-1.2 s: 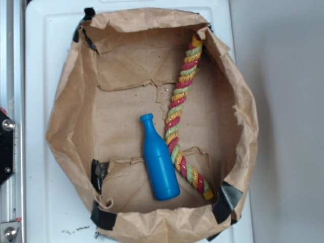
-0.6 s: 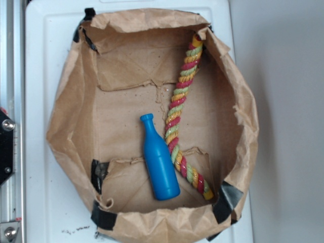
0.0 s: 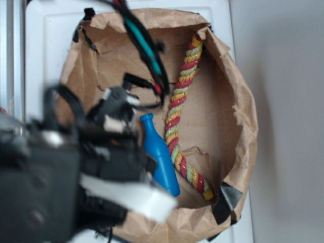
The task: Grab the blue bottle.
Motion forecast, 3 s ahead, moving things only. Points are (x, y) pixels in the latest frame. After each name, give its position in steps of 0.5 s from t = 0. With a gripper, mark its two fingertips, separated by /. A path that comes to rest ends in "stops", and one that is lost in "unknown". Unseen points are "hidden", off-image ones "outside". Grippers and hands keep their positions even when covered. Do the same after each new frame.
brown paper bag: (153, 126) (153, 126) (153, 126) (153, 126) (158, 125) stops
black robot gripper: (116, 129)/(99, 190) (129, 133)/(106, 196) (165, 104)/(129, 162) (165, 116)/(131, 168) (171, 139)/(138, 180) (177, 153)/(143, 182) (173, 157)/(144, 178)

